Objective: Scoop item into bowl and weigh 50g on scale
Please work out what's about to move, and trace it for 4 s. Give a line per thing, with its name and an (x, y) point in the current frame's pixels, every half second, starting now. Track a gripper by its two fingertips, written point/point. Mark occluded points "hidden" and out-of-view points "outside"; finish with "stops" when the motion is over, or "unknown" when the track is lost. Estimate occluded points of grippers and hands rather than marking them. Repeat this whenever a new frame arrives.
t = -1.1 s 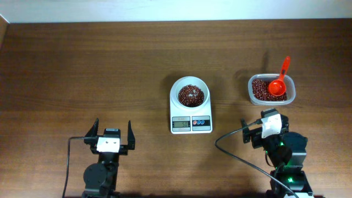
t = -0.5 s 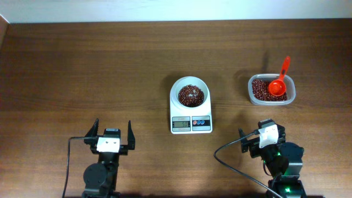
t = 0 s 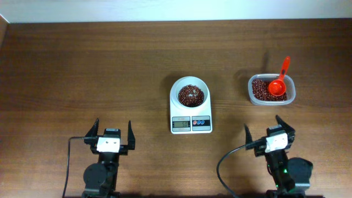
robot's right gripper: (247, 124)/(276, 116) (255, 121)/(285, 117) stops

